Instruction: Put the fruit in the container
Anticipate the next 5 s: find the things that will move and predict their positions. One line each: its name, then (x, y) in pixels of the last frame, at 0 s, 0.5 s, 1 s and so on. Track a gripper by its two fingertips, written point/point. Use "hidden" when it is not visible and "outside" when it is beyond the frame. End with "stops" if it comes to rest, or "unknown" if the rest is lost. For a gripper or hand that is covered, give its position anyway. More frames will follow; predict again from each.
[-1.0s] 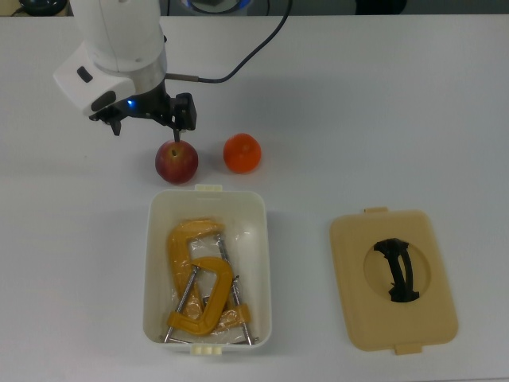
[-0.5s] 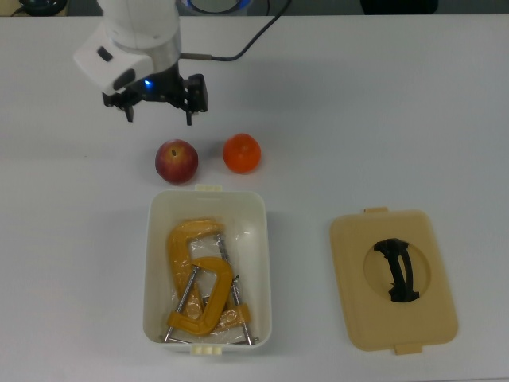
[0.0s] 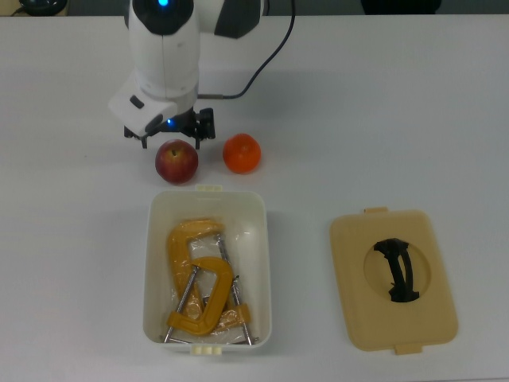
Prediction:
red apple: (177, 162) (172, 163) (168, 159) (167, 181) (186, 221) (182, 240) stops
orange fruit: (242, 154) (242, 154) (242, 154) (242, 154) (242, 154) (242, 154) (241, 154) (240, 156) (242, 158) (231, 162) (215, 199)
gripper: (149, 146)/(197, 146) (152, 163)/(194, 162) (148, 159)/(193, 161) (138, 177)/(190, 180) (166, 204)/(221, 205) (181, 150)/(232, 147) (216, 142)/(261, 135) (217, 149)/(257, 142) (224, 152)/(256, 146) (216, 147)/(256, 143) (194, 192)/(236, 192)

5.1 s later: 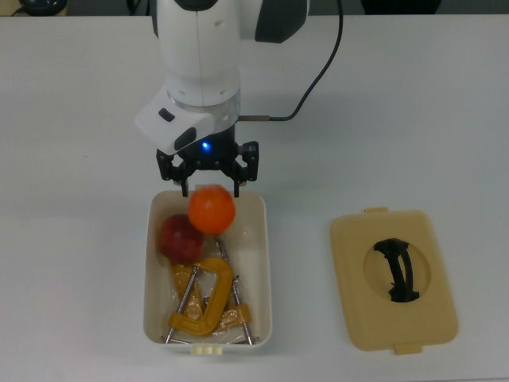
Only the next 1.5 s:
orange fruit: (212, 209) (244, 238) stops
gripper: (191, 193)/(235, 193) (160, 149)/(215, 151) (138, 126)/(194, 127) (132, 125)/(189, 127)

